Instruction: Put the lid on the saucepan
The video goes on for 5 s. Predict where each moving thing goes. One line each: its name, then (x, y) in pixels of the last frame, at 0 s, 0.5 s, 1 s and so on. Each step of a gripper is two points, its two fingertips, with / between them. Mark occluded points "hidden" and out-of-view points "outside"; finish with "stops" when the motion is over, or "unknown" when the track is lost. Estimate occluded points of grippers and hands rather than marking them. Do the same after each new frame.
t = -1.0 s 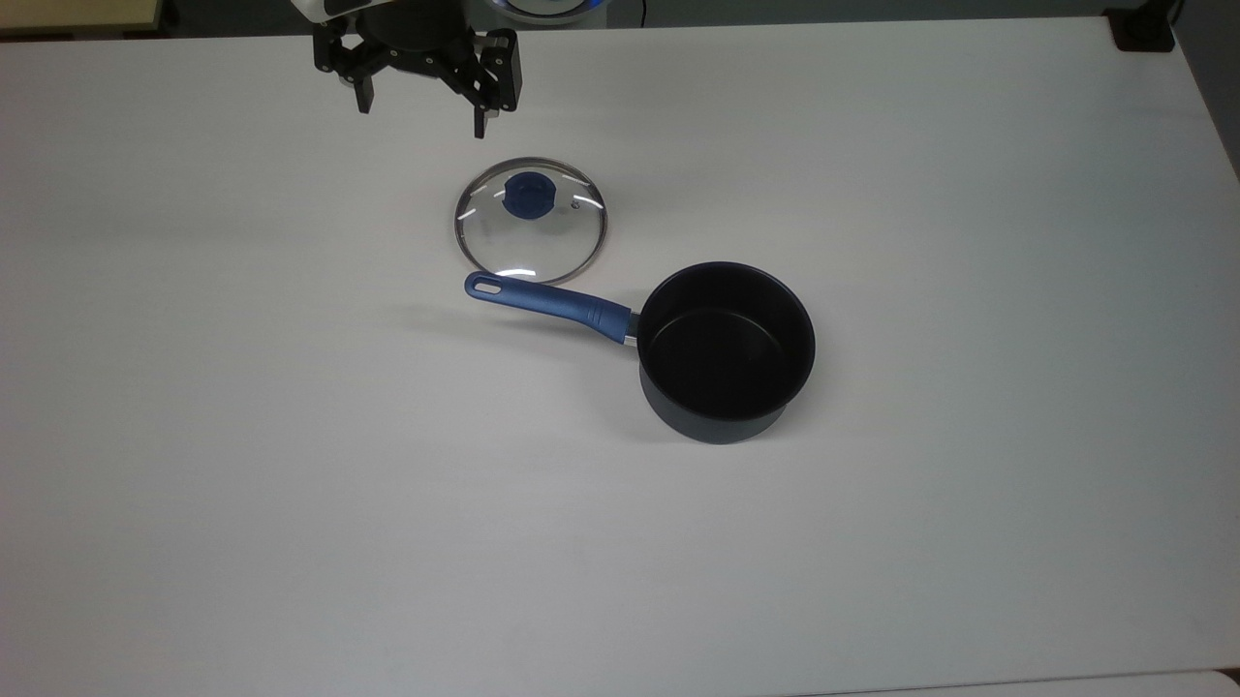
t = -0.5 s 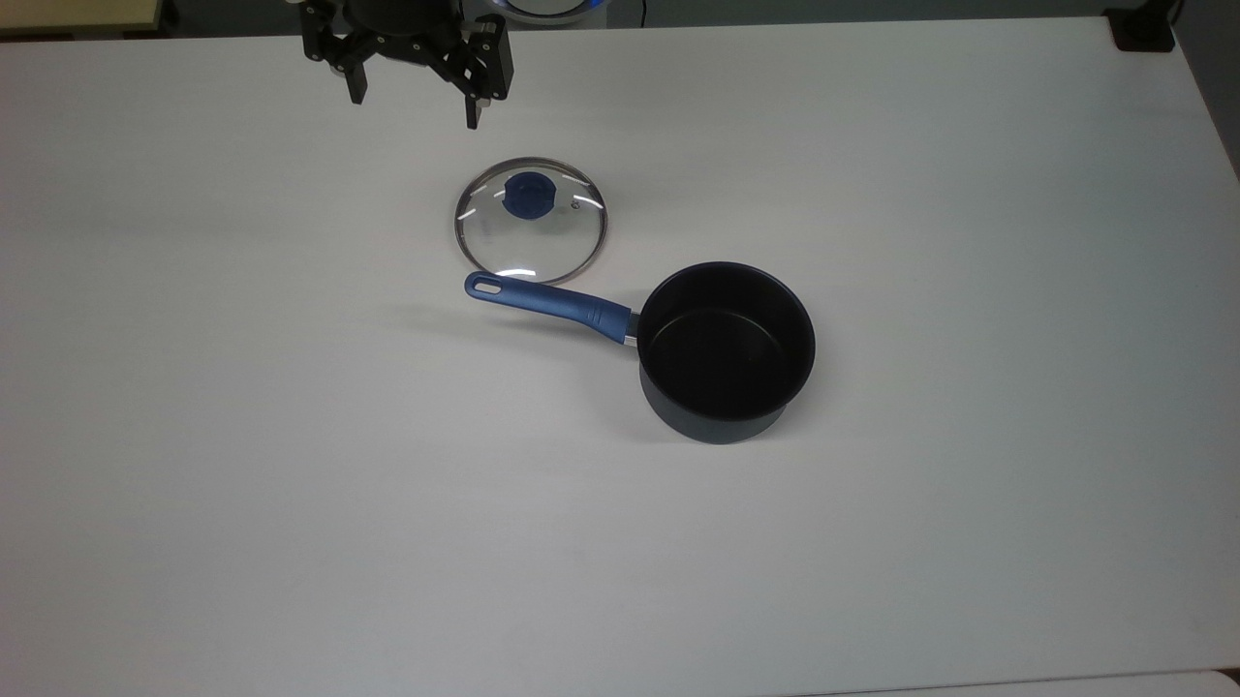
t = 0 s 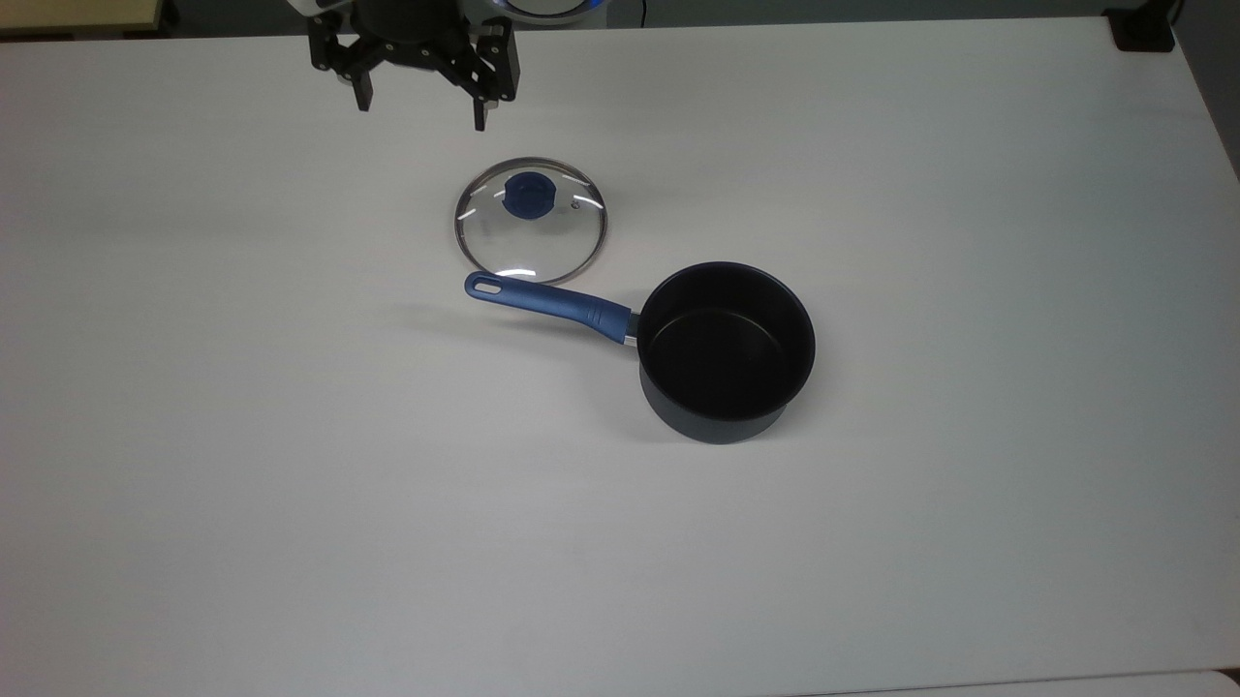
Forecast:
glass lid with blue knob: (531, 217) (531, 217) (531, 217) (531, 217) (524, 209) (532, 200) (606, 245) (694, 292) (722, 330) (727, 333) (736, 333)
gripper: (372, 105)/(476, 122) (446, 143)/(539, 146) (483, 184)/(562, 182) (500, 198)/(566, 198) (499, 197)/(551, 197) (474, 147)/(536, 151) (585, 240)/(645, 249) (682, 273)/(740, 286) (696, 308)/(754, 324) (702, 309)/(759, 325) (709, 309)/(770, 325)

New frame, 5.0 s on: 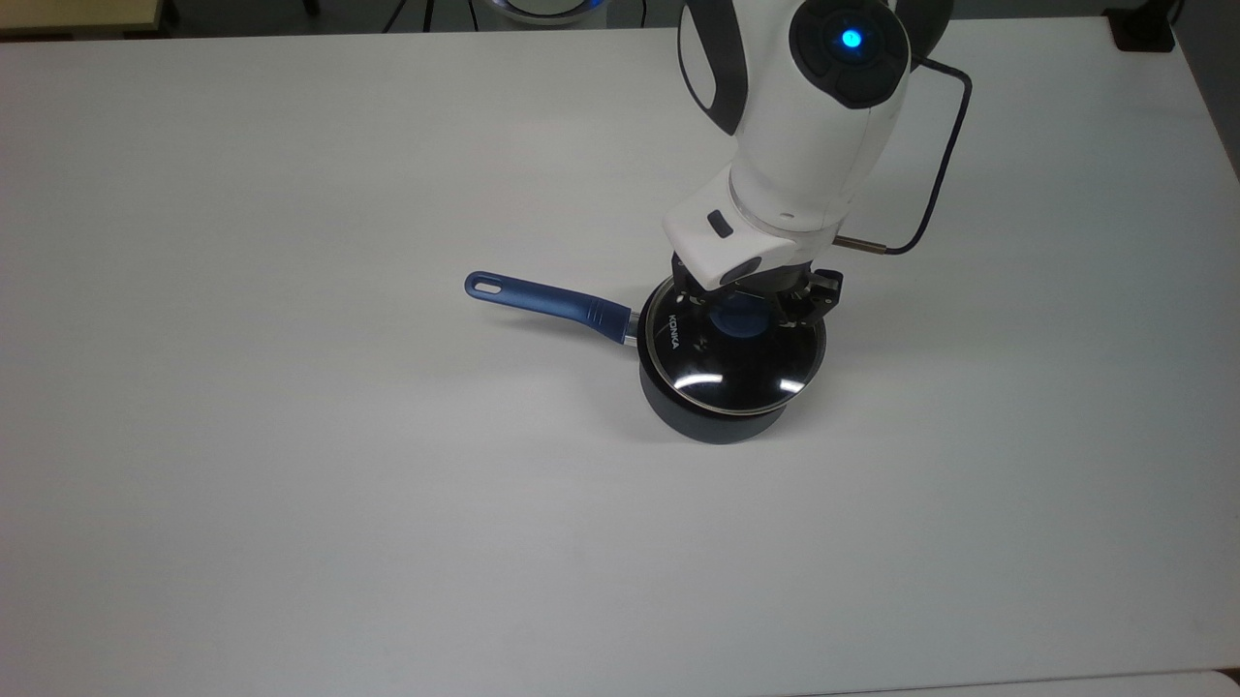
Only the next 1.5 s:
gripper: (709, 309)/(769, 325) (697, 306)/(781, 329) (636, 196)/(743, 210) (439, 67)/(544, 74)

